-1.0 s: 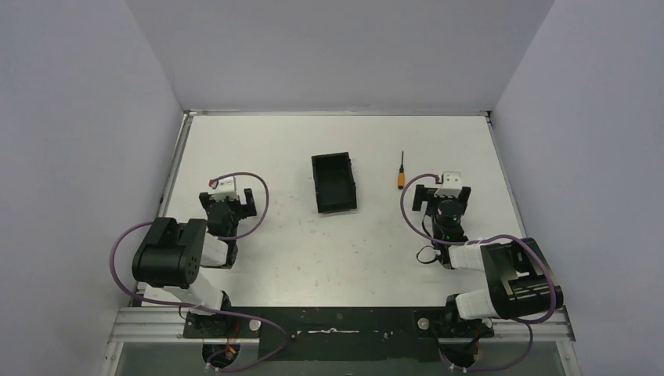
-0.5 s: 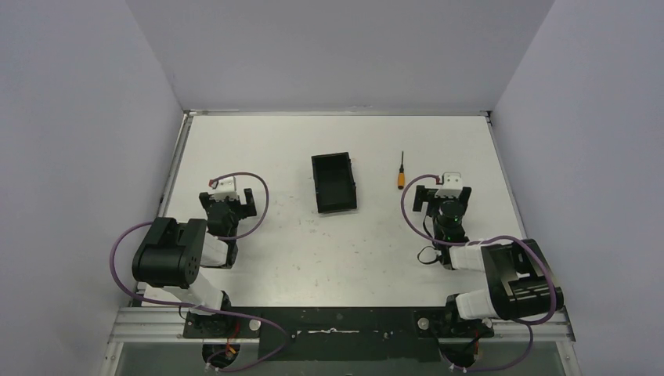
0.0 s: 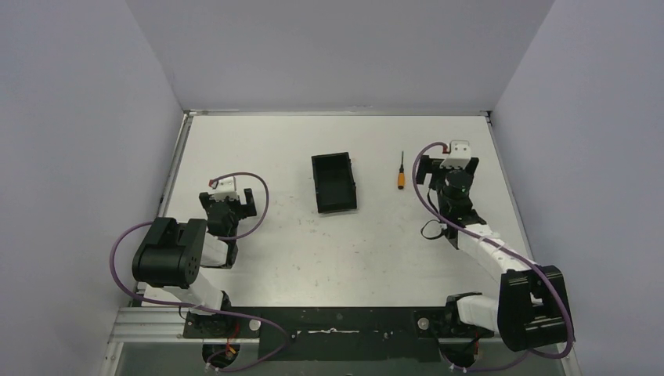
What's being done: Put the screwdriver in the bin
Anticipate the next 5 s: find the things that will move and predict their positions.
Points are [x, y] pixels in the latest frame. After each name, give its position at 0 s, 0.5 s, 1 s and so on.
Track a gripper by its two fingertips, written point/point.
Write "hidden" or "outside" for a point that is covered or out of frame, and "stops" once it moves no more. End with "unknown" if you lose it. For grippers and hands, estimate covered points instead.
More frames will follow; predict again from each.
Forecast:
orange-handled screwdriver: [402, 171] [402, 171] [402, 171] [402, 171] [402, 171] [402, 171] [402, 171] [405, 166] [414, 130] [408, 121] [362, 135]
right gripper: [419, 183]/[467, 185] [413, 152]/[462, 154] [406, 140]/[451, 142] [398, 143]/[436, 145] [396, 161]/[423, 163] [397, 170]/[414, 172] [399, 171]/[411, 172] [402, 167]/[409, 167] [410, 132]/[418, 132] [403, 123]/[412, 123] [357, 139]/[367, 137]

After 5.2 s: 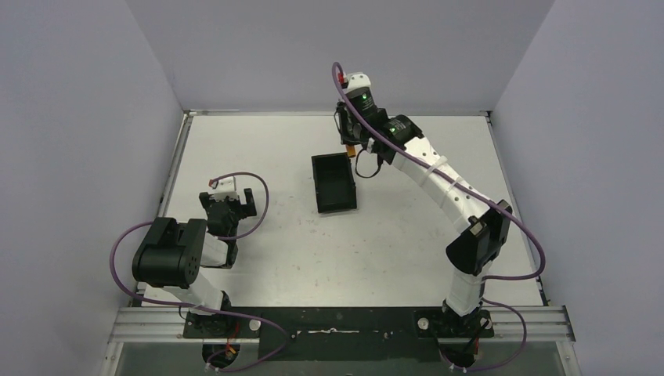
orange-handled screwdriver: [349, 139] [332, 154] [335, 173] [339, 186] stops
right gripper: [343, 143]/[353, 141] [328, 157]/[337, 154] [332, 176]/[339, 172] [336, 187]/[343, 183] [335, 188]/[346, 183] [324, 181]/[350, 174] [314, 173]/[354, 159] [315, 157]/[360, 142] [339, 141]/[388, 129] [398, 130]/[452, 127] [439, 122]/[496, 127]

